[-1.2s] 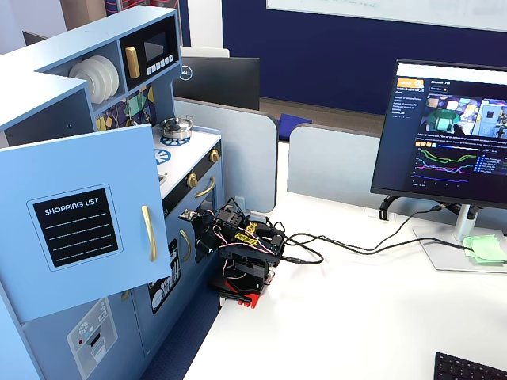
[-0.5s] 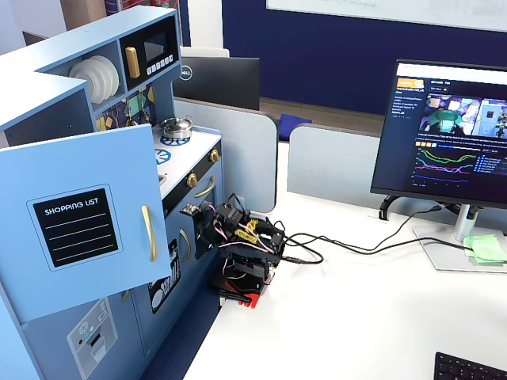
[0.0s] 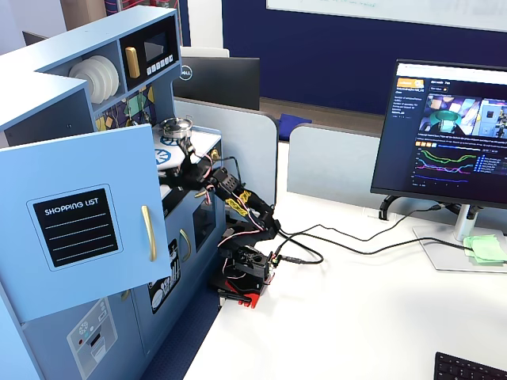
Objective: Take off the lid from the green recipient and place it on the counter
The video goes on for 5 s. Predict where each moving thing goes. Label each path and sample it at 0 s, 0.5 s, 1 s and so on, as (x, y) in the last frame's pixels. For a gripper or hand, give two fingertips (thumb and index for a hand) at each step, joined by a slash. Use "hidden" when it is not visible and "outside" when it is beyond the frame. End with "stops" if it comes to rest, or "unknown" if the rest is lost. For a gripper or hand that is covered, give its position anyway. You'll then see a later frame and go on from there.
green lid: hidden hidden hidden hidden hidden hidden (160, 143) (161, 153) (162, 160) stops
black robot gripper: (152, 182)/(154, 178) (137, 169)/(142, 160) (139, 174)/(145, 165) (140, 176)/(144, 169) (142, 164)/(145, 159) (151, 157)/(155, 153) (162, 152)/(167, 148) (166, 158)/(172, 153) (164, 164)/(174, 157) (168, 184)/(177, 177) (176, 218)/(182, 213)
human hand: outside outside outside (505, 345)/(503, 339) outside outside (505, 358)/(505, 332) (505, 364)/(497, 338) (505, 366)/(499, 342) outside outside

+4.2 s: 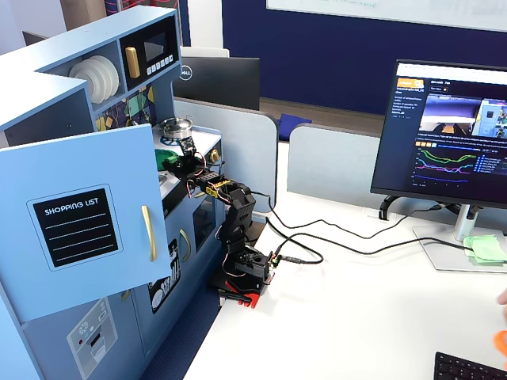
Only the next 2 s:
black robot gripper: (162, 164)/(174, 156) (171, 198)/(179, 192) (180, 231)/(184, 227) (187, 250)/(190, 247) (195, 260)/(198, 257)

